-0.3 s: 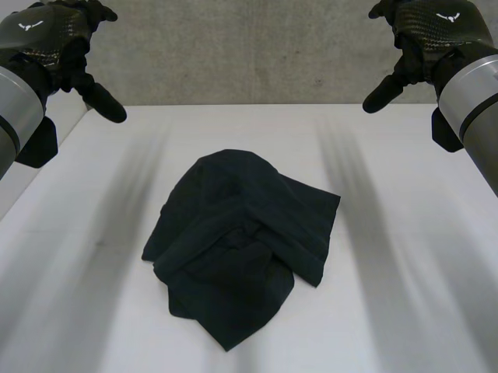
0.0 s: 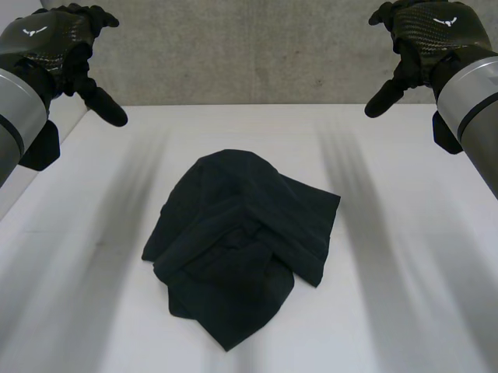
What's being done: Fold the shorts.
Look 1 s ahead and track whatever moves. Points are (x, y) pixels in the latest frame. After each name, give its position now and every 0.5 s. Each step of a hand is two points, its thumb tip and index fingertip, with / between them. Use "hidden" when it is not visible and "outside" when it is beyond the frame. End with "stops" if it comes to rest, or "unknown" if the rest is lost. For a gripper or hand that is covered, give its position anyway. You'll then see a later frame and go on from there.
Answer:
dark shorts: (237, 241) (237, 241) (223, 229)
left robot hand: (122, 121)/(117, 23) (147, 206)/(162, 145) (144, 190)/(151, 173)
right robot hand: (370, 113)/(371, 22) (391, 134)/(387, 53) (381, 141)/(374, 62)

